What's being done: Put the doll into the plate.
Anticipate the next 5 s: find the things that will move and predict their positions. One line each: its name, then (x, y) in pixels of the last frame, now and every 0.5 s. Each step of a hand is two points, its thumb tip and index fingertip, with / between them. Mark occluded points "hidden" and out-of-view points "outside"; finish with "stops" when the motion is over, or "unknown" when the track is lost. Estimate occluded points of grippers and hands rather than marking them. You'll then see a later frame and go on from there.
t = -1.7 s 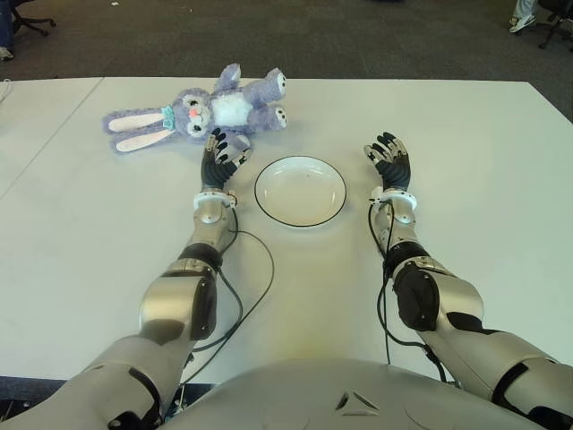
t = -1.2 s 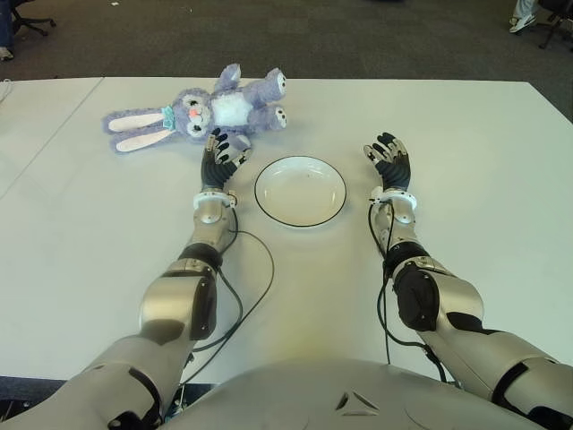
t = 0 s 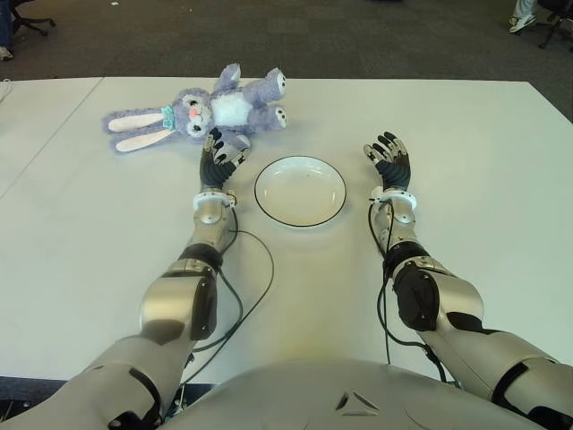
left robot hand: (247, 150)/(215, 129) (224, 148)/(193, 130) (204, 142)/(173, 125) (196, 115)/(160, 93) (190, 80)/(158, 46) (201, 75)/(176, 37) (211, 79)/(193, 42) (219, 91)/(206, 56) (228, 108)/(217, 74) (245, 126)/(236, 96) (255, 139)/(249, 110)

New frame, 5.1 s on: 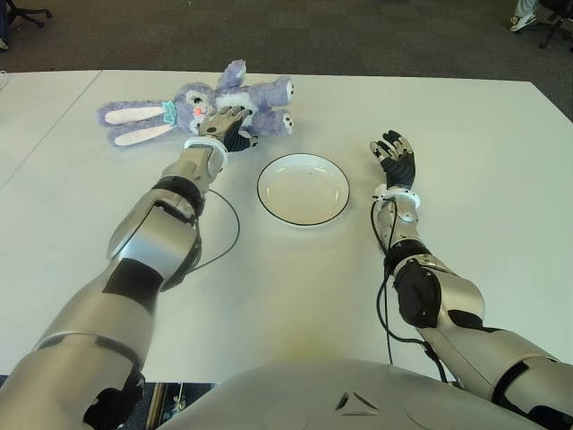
purple plush rabbit doll: (209, 109) (210, 110) (212, 111) (212, 114) (211, 119) (208, 124) stops
left robot hand: (256, 140)/(250, 111) (262, 144)/(254, 115) (266, 147)/(258, 118) (266, 154)/(259, 125) (262, 166)/(257, 137) (255, 175)/(253, 147) (247, 184)/(246, 155) (239, 194)/(240, 163) (230, 200)/(230, 165) (220, 203)/(218, 164) (198, 181)/(188, 139)

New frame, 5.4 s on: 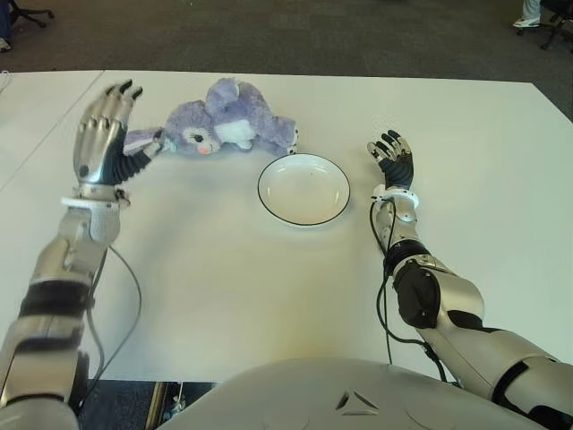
purple plush rabbit doll: (207, 125) (207, 125) (207, 125) (207, 125) (207, 125) (207, 126) (208, 128) (209, 131) (209, 134) (208, 137) (208, 141)
left robot hand: (164, 132)/(141, 90) (147, 70)/(118, 21) (161, 30)/(126, 4) (190, 42)/(167, 5) (225, 77)/(211, 44) (232, 104)/(221, 77) (230, 123)/(220, 98) (227, 131)/(219, 105) (224, 134)/(218, 107) (220, 135)/(216, 109) (219, 135)/(212, 111)

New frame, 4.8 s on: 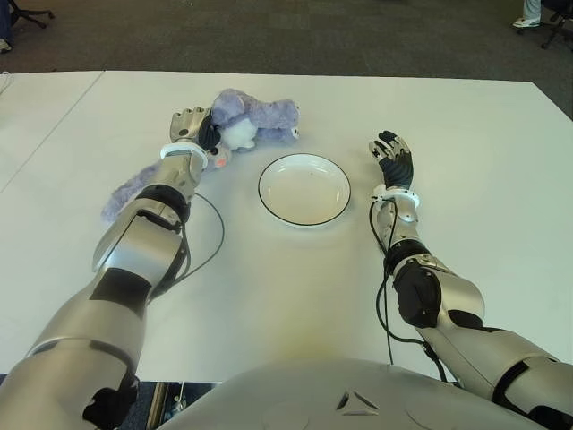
purple plush rabbit doll: (208, 141) (207, 141) (207, 142) (204, 142) (198, 139) (194, 130) (198, 114) (208, 98) (225, 82) (248, 81) (265, 91)
left robot hand: (219, 135)/(213, 111) (218, 136)/(210, 111) (216, 136)/(207, 112) (213, 136)/(204, 112) (206, 131)/(198, 107) (201, 117)/(195, 92) (203, 100)/(197, 73) (211, 82)/(205, 53) (231, 66)/(225, 36) (256, 66)/(253, 35) (273, 78)/(272, 46)

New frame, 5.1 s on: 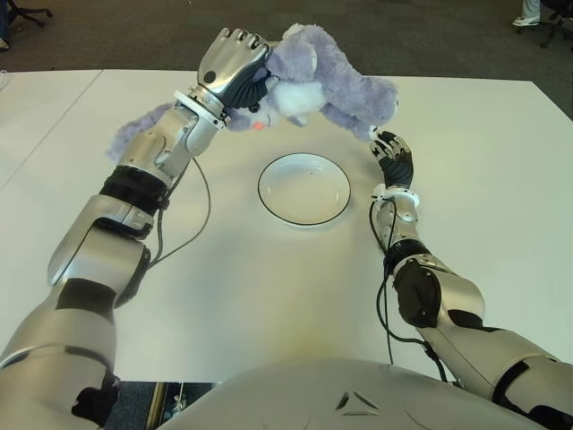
purple plush rabbit doll: (267, 92) (274, 107) (277, 126) (281, 141) (287, 152) (292, 159) (298, 155) (303, 155) (307, 159) (310, 169) (312, 184)
white plate with dark rim: (304, 189) (304, 189) (304, 189) (304, 189) (304, 189) (305, 189) (309, 188) (312, 186) (316, 187) (319, 190) (321, 202)
left robot hand: (276, 80)/(275, 47) (285, 92)/(284, 60) (288, 110)/(288, 78) (292, 124)/(292, 93) (295, 136)/(295, 108) (296, 144)/(296, 120) (301, 141)/(300, 118) (305, 140)/(303, 117) (308, 146)/(305, 123) (309, 160)/(305, 135) (310, 180)/(308, 154)

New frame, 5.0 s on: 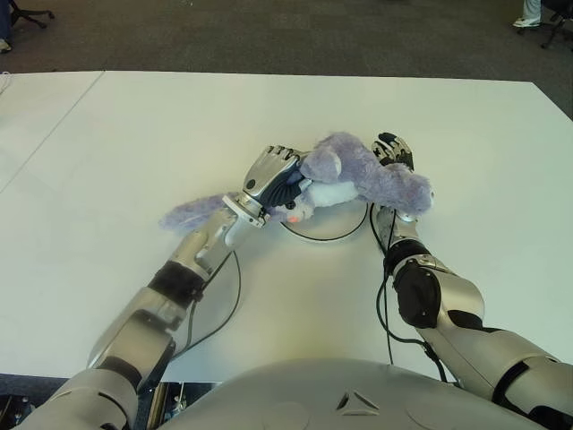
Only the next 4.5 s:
left robot hand: (310, 181)/(308, 155) (310, 186)/(308, 159) (310, 187)/(309, 159) (312, 187)/(314, 153) (317, 191)/(319, 148) (316, 194)/(316, 147) (309, 195)/(310, 147) (288, 192)/(290, 138) (268, 175)/(267, 116) (259, 165)/(257, 98)

